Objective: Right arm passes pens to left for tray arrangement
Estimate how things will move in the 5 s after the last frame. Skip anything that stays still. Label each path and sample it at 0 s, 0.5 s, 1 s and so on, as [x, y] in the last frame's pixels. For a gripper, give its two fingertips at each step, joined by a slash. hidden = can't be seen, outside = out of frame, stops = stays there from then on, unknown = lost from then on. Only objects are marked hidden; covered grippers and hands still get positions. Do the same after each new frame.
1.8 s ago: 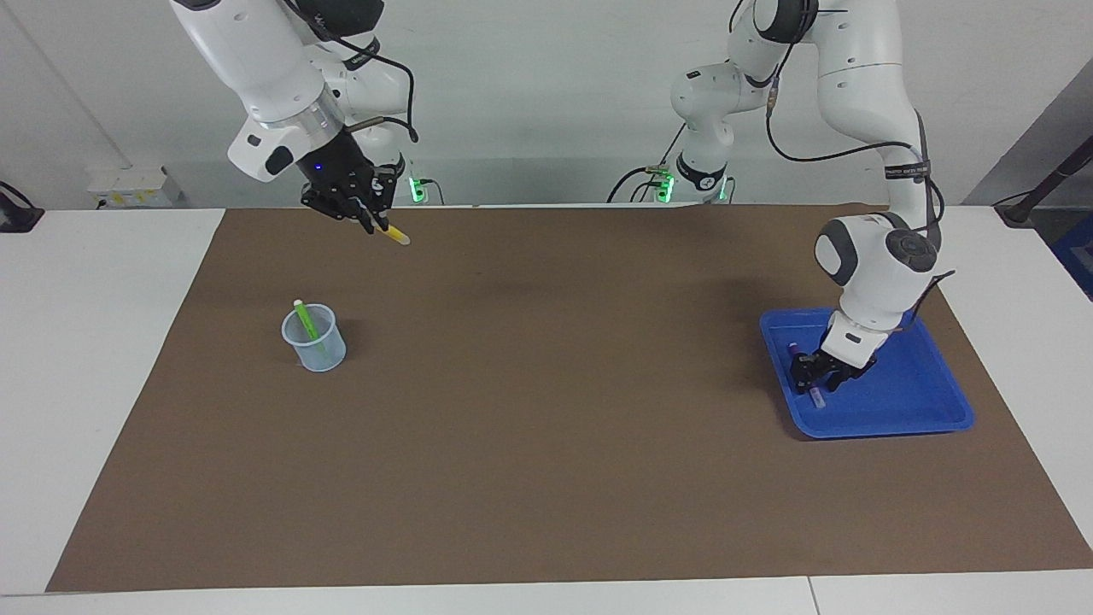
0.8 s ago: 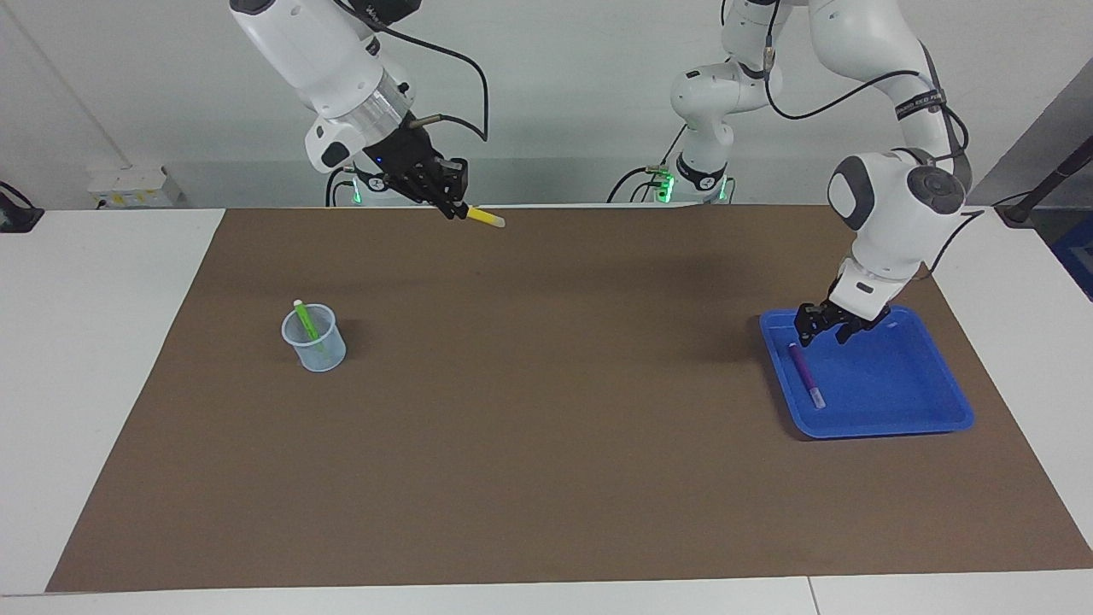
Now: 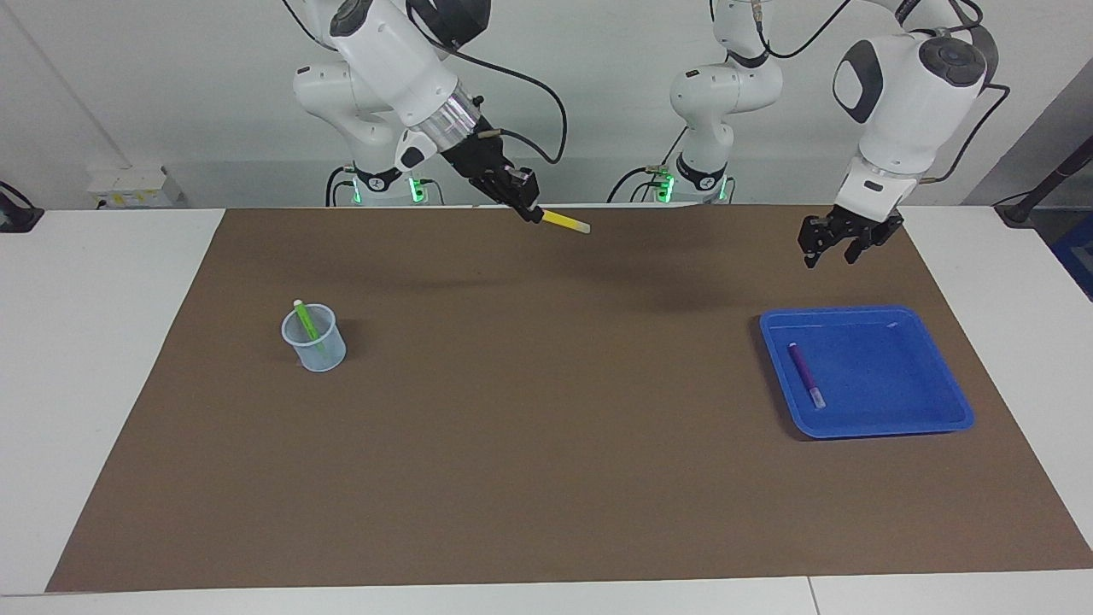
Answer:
yellow pen: [560, 220] [591, 234] [614, 243] [645, 237] [663, 235] [667, 238] stops
robot's left gripper: [813, 266]/[850, 261] [792, 249]/[842, 244] [786, 237]/[827, 221] [785, 242]/[799, 210] [772, 249]/[764, 215] [749, 242]/[737, 208] [721, 240]/[709, 207] [700, 239]/[687, 208] [697, 252]/[683, 222] [686, 249]/[673, 223] [683, 253]/[670, 227]
robot's right gripper: [531, 217]/[538, 218] [558, 227]/[562, 229] [571, 237]/[575, 239] [606, 233]/[609, 235] [636, 229]/[639, 231] [634, 233]/[637, 234] [633, 237]/[635, 238] [633, 237]/[635, 238] [638, 232]/[640, 233] stops

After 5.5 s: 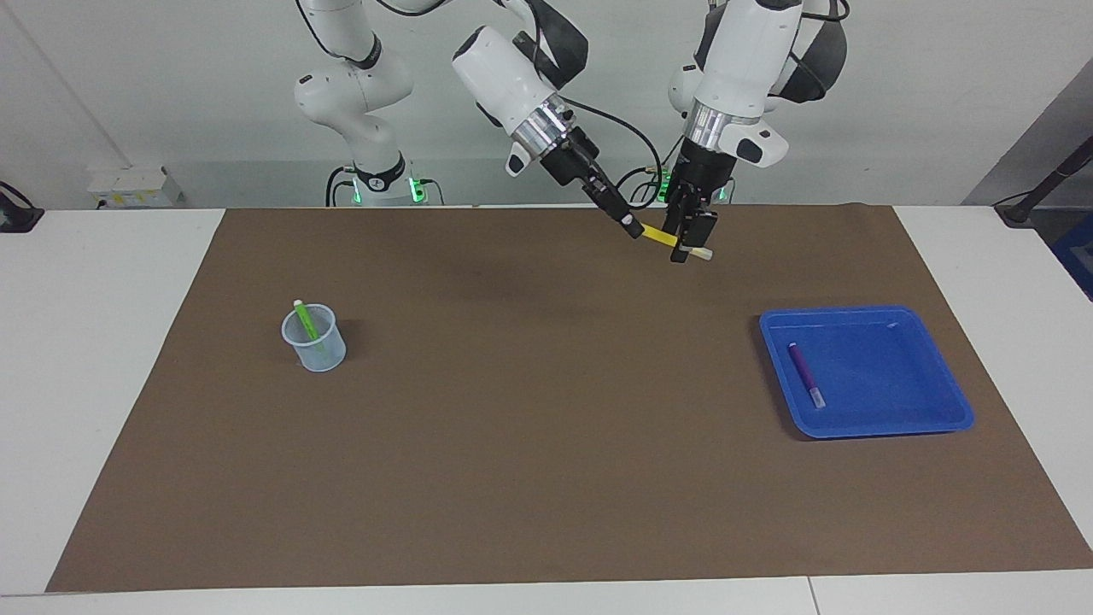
yellow pen: [673, 241] [673, 243] [671, 243] [670, 243] [669, 243] [667, 243] [666, 243] [666, 243] [680, 247] [734, 253] [824, 255]
robot's left gripper: [679, 260]/[668, 237] [678, 260]/[669, 239] [677, 259]/[669, 242] [675, 257]/[670, 246] [674, 256]/[671, 249] [674, 255]/[671, 249] [673, 256]/[671, 249] [673, 256]/[671, 250] [683, 259]/[682, 253] [753, 269]/[755, 263] [829, 267]/[834, 263]
robot's right gripper: [639, 233]/[641, 234] [638, 234]/[640, 235] [637, 235]/[640, 236] [636, 237]/[638, 238] [634, 239]/[637, 239] [633, 240]/[636, 240] [625, 238]/[636, 241] [547, 255]/[583, 253] [448, 274]/[498, 264] [335, 287]/[387, 271] [277, 291]/[329, 273]

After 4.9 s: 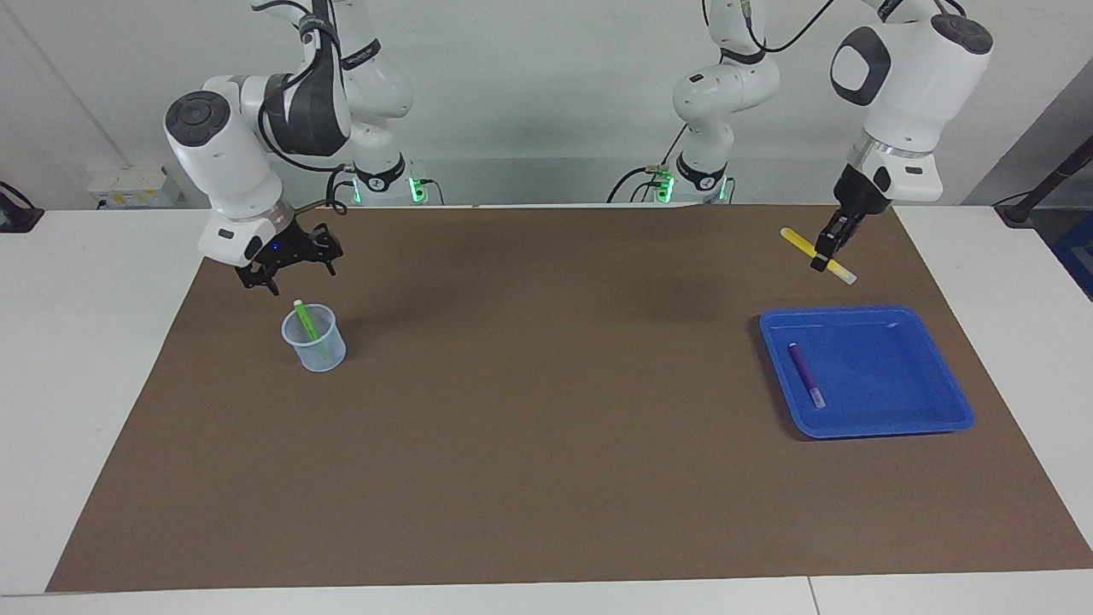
yellow pen: [818, 256] [849, 252] [859, 276] [861, 319] [862, 346] [847, 358] [830, 366] stops
green pen: [311, 331] [311, 331] [311, 331] [311, 331] [311, 331] [311, 331] [311, 331] [312, 331] [309, 321] [320, 283] [403, 278]
robot's left gripper: [820, 268]/[824, 263] [855, 261]/[862, 259] [859, 287]/[867, 285] [858, 331]/[866, 329] [860, 355]/[868, 353] [829, 374]/[836, 373] [829, 377]/[836, 375] [829, 377]/[836, 375] [824, 378]/[843, 373] stops
robot's right gripper: [279, 291]/[331, 273] [278, 290]/[324, 273] [273, 303]/[315, 289] [275, 301]/[309, 291] [275, 312]/[310, 302] [292, 318]/[324, 309] [287, 317]/[316, 309] [298, 314]/[307, 312] [291, 298]/[300, 295] [296, 260]/[305, 257] [382, 254]/[390, 251]

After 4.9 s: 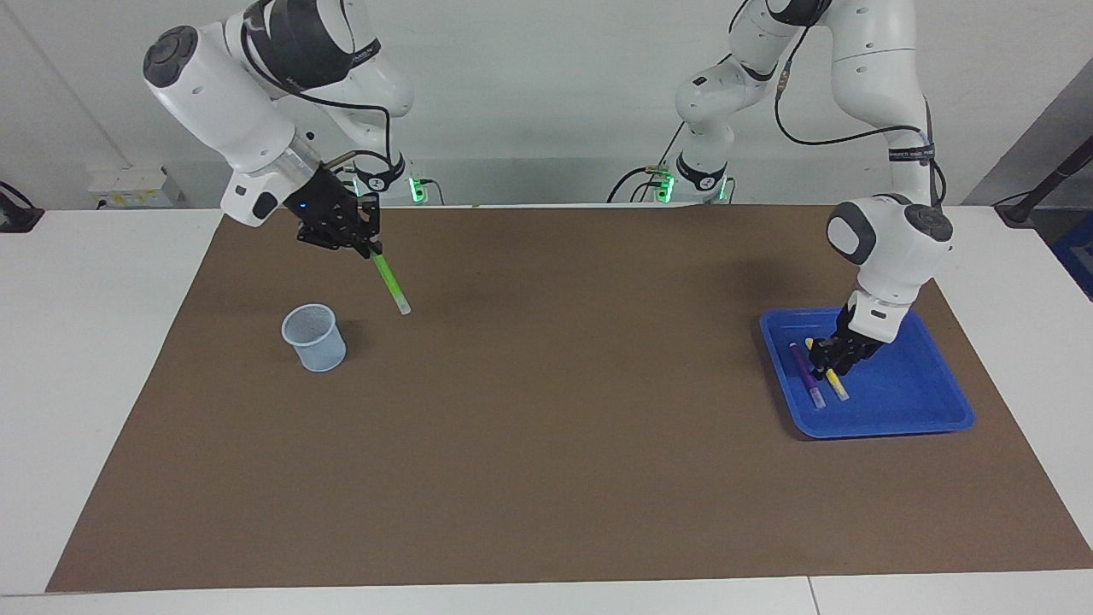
green pen: [389, 278] [481, 279] [522, 280] [562, 279] [578, 275] [589, 272] stops
robot's left gripper: [820, 378]/[843, 373] [813, 364]/[837, 359] [819, 308]/[846, 301] [826, 250]/[854, 241] [820, 232]/[847, 221] [789, 261]/[797, 244] [743, 294]/[739, 272] [685, 294]/[681, 272] [655, 269]/[665, 249] [640, 240]/[653, 224] [629, 250]/[643, 235]
robot's right gripper: [367, 255]/[376, 251] [463, 249]/[472, 247] [521, 245]/[528, 244] [554, 246]/[561, 245] [559, 248]/[566, 248] [580, 239]/[587, 238] stops

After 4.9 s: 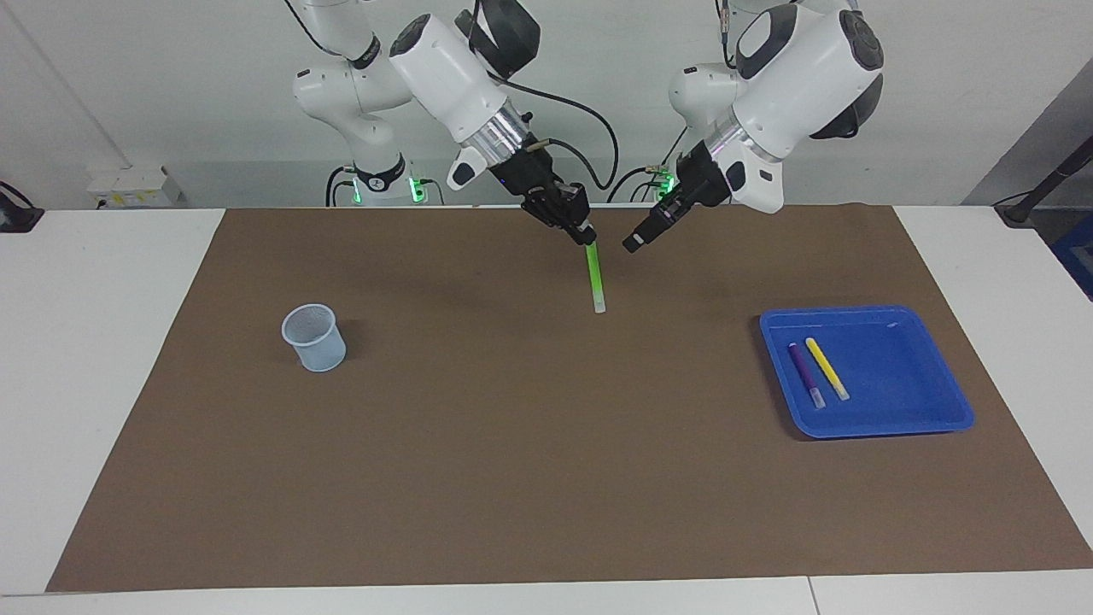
robot's left gripper: [632, 245]/[646, 230] [605, 274]/[620, 259] [602, 290]/[617, 275] [601, 294]/[614, 280] [590, 295]/[604, 282] [587, 296]/[601, 283] stops

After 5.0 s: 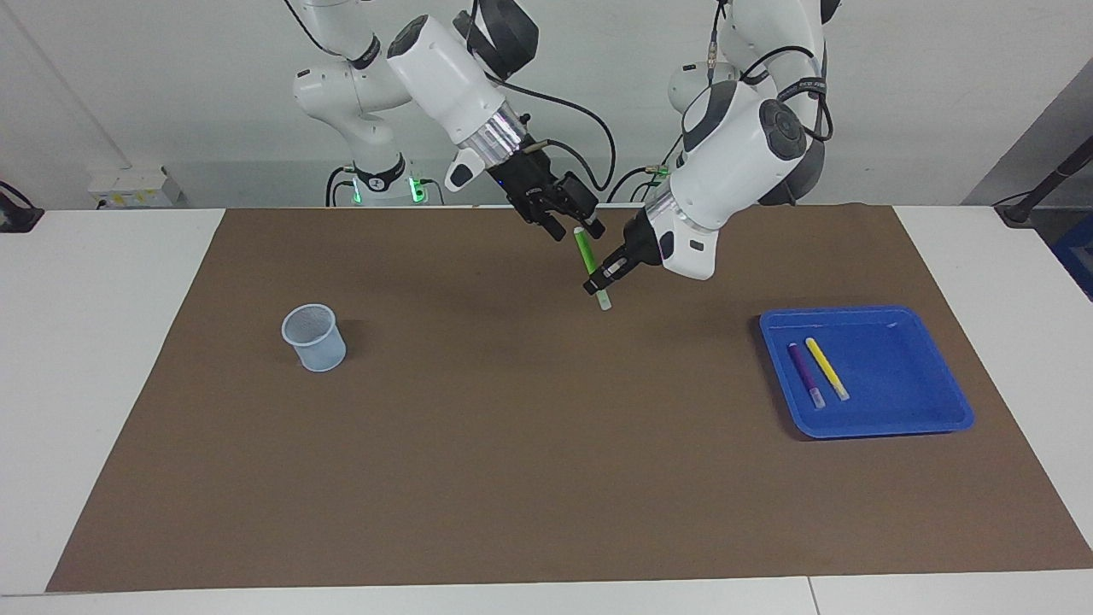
green pen: [593, 268] [604, 274] [693, 294] [777, 297] [839, 285] [879, 274] [908, 268] [920, 268] [923, 276] [908, 292] [895, 314]
robot's left gripper: [590, 290]/[596, 285] [601, 295]/[606, 290] [689, 320]/[694, 315] [776, 319]/[782, 315] [838, 306]/[845, 303] [872, 294]/[879, 292] [906, 285]/[914, 284] [918, 282]/[928, 281] [913, 295]/[923, 295] [901, 311]/[911, 310] [892, 328]/[901, 327]
robot's right gripper: [565, 238]/[600, 236] [534, 252]/[578, 243] [520, 259]/[567, 247] [498, 263]/[547, 250] [459, 228]/[510, 213] [434, 225]/[487, 211] [413, 223]/[467, 213] [402, 224]/[458, 214] [374, 220]/[432, 215] [290, 227]/[352, 224] [281, 219]/[341, 217]

